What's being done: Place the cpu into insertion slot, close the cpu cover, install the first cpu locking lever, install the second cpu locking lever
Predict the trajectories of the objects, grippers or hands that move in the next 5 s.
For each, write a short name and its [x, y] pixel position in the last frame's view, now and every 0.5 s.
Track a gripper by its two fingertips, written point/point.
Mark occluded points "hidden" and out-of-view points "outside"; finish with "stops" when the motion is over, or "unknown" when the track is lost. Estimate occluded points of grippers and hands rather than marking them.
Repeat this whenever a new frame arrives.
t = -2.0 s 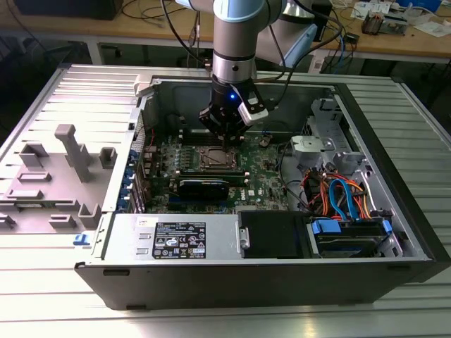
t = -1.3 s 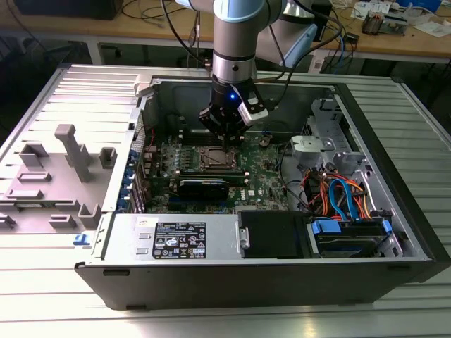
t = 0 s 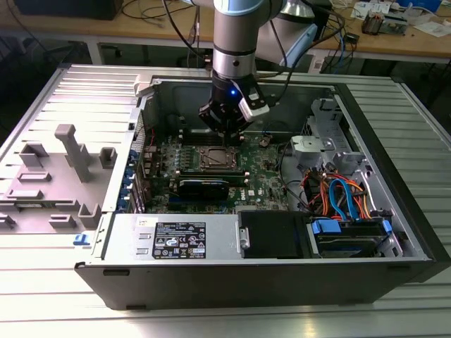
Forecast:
gripper: [226, 143]/[226, 143] [226, 145]/[226, 145] [227, 147]/[226, 147] [227, 150]/[227, 150] [228, 150]/[227, 150] [229, 150]/[228, 150] [229, 150]/[229, 150] [229, 149]/[229, 149] [229, 149]/[229, 149] [229, 151]/[229, 151] [230, 156]/[229, 156]

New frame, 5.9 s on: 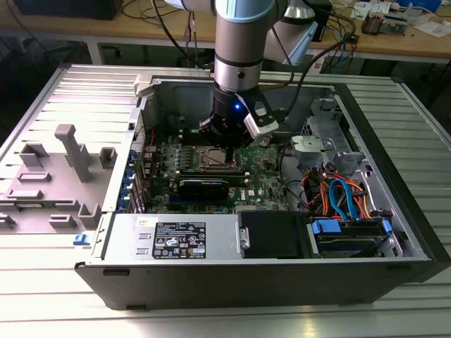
gripper: [229, 159]/[229, 159] [225, 159]/[225, 159] [222, 159]/[222, 159] [221, 159]/[220, 159] [219, 160]/[219, 160] [214, 161]/[213, 161] [209, 161]/[209, 161] stops

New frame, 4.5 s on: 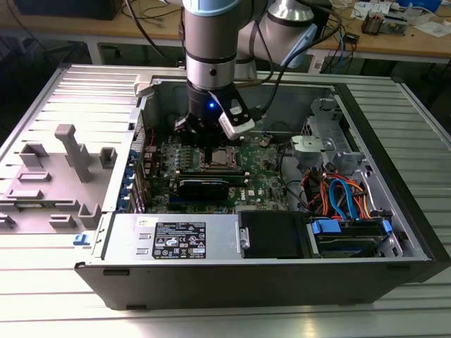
gripper: [209, 158]/[208, 158] [208, 160]/[208, 160] [207, 161]/[207, 161] [205, 161]/[205, 161] [204, 163]/[204, 163] [202, 165]/[202, 165] stops

